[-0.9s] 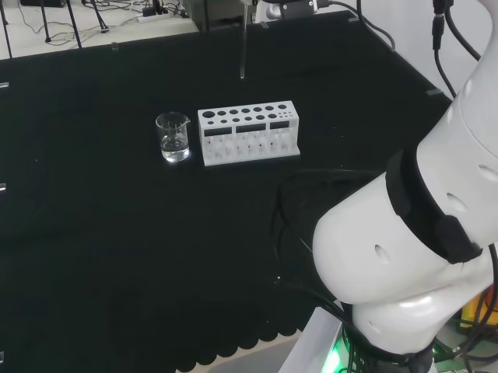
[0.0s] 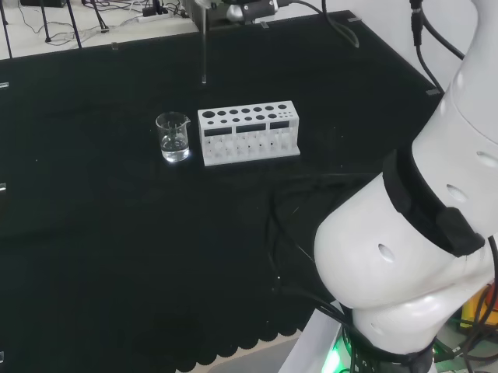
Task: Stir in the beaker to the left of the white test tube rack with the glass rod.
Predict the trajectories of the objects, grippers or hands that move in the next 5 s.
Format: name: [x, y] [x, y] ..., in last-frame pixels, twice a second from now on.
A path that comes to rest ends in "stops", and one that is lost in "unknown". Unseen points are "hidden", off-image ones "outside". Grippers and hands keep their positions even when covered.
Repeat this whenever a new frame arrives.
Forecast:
glass rod: [204, 37] [178, 56] [163, 72] [165, 84] [169, 93] [174, 102] [170, 102] [167, 103] [168, 103] [176, 99] [176, 102]
robot's hand: outside [166, 4] [152, 28] [150, 38] [163, 53] [163, 56] [160, 60] [160, 57] [156, 62] [169, 53] [168, 57]

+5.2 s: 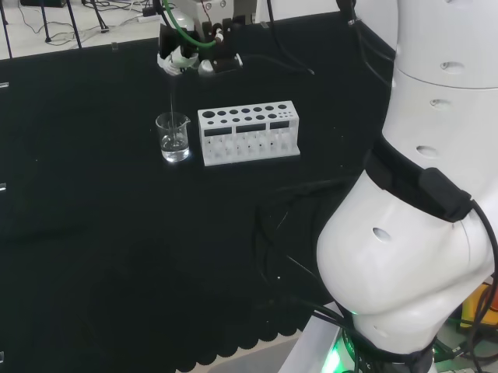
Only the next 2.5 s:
glass rod: [173, 106] [163, 101] [181, 99] [184, 89] [165, 104] [178, 113]
robot's hand: [164, 62] [151, 56] [175, 54] [176, 41] [155, 59] [171, 73]

